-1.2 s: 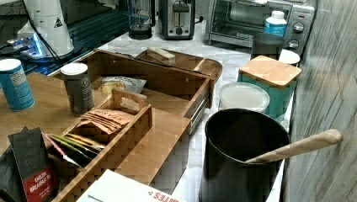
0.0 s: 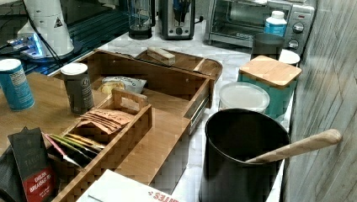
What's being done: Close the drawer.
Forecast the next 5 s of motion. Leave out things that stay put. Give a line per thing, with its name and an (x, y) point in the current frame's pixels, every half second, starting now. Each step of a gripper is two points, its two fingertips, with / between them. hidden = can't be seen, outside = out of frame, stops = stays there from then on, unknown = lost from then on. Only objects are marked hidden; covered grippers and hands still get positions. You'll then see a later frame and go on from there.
wooden drawer: (136, 88) (136, 88) (136, 88) (136, 88) (136, 88) (136, 88) (131, 92) (126, 97) hidden hidden hidden
small snack bag: (122, 86) (122, 86) (122, 86) (122, 86) (122, 86) (122, 86) (117, 90) (112, 94) hidden hidden hidden
black robot gripper: (180, 22)/(183, 22) (177, 33)/(181, 33) (175, 45)/(179, 45) (169, 58)/(173, 59) (164, 66)/(168, 67) (160, 66)/(165, 67) (156, 70)/(160, 71) (149, 77)/(152, 78) (130, 89)/(134, 90) (122, 94)/(126, 95) (122, 94)/(126, 95)

